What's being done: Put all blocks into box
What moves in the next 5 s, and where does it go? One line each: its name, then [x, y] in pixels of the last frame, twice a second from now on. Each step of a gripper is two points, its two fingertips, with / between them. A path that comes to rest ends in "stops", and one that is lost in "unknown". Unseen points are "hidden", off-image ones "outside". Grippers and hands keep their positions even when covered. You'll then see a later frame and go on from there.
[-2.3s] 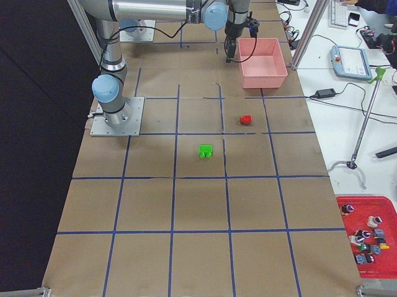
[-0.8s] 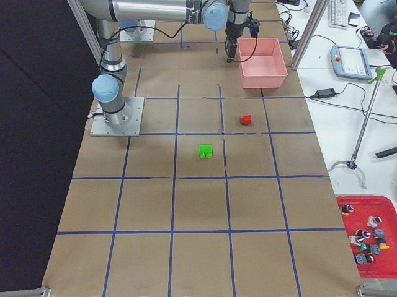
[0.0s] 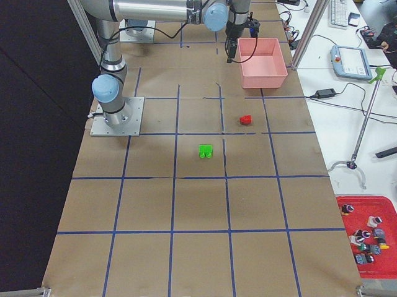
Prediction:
robot's left gripper: outside outside outside outside outside/[208, 4] [212, 5]/[207, 10] stops
robot's right gripper: [229, 50]/[229, 63] [229, 51]/[229, 63] [234, 63]/[233, 76] [236, 83]/[237, 98] [242, 114]/[246, 130] [221, 126]/[223, 142] [211, 137]/[212, 153] [210, 141]/[211, 157] [209, 144]/[210, 159] [207, 144]/[208, 160] [206, 148]/[207, 158]

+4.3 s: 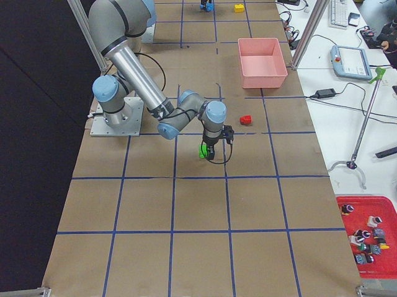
green block: [205, 151] [206, 151] [208, 150] [221, 142] [252, 115] [270, 83] [275, 68] [274, 60] [273, 52] [271, 45] [270, 44]
blue block: [207, 7] [209, 4] [211, 2] [213, 1] hidden hidden hidden hidden [249, 55] stops
robot's left gripper: [210, 6]/[205, 11] [210, 7]/[206, 10] [212, 4]/[208, 8] outside outside/[237, 0] [253, 14]/[255, 18] [256, 35]/[259, 39] [256, 38]/[261, 44] [258, 28]/[264, 35] [256, 4]/[259, 11] outside
robot's right gripper: [207, 144]/[209, 159] [206, 147]/[207, 158] [206, 148]/[208, 158] [226, 139]/[229, 149] [254, 113]/[260, 121] [271, 79]/[279, 85] [277, 58]/[286, 64] [276, 53]/[284, 59] [274, 47]/[281, 54] [270, 39]/[276, 46] [268, 38]/[275, 45]

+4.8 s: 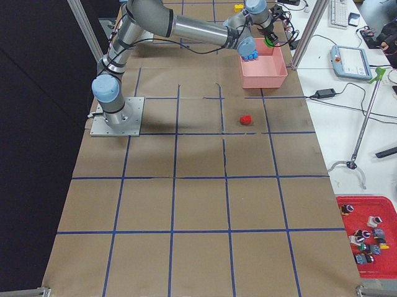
green block: [270, 41] [270, 50] [270, 60] [270, 66] stops
yellow block: [239, 8] [239, 8] [239, 8] [239, 8] [239, 8] [239, 8] [241, 7] [248, 5] [255, 2] [254, 26] [254, 49]
robot's left gripper: outside/[255, 2] outside outside/[242, 1] [239, 1]/[241, 6] [238, 5]/[240, 10] [238, 6]/[239, 11] [239, 4]/[240, 8] outside [254, 3]/[255, 8] [254, 29]/[255, 35] [256, 41]/[257, 47]
robot's right gripper: [269, 38]/[275, 44] [266, 37]/[275, 47] [269, 45]/[277, 55] [263, 65]/[269, 76] [255, 87]/[258, 99] [247, 106]/[249, 118] [244, 113]/[245, 125] [244, 114]/[245, 126] [244, 112]/[245, 124] [243, 115]/[244, 124] [244, 119]/[244, 123]

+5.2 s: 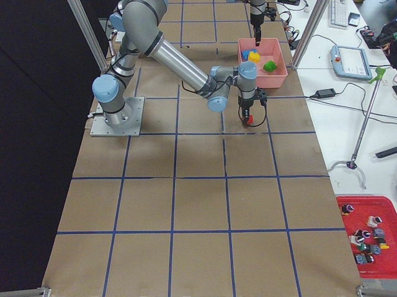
red block: [247, 119] [258, 101] [265, 85] [267, 74] [270, 62] hidden hidden hidden hidden hidden hidden
robot's left gripper: [256, 39]/[257, 46] [253, 19]/[255, 28] outside/[235, 5] outside outside stops
robot's right gripper: [245, 118]/[245, 123] [249, 110]/[250, 115] [266, 77]/[268, 82] [272, 50]/[276, 54] [269, 47]/[275, 54] [266, 47]/[274, 58] [250, 45]/[256, 58] [215, 24]/[219, 38] [197, 40]/[199, 52] stops

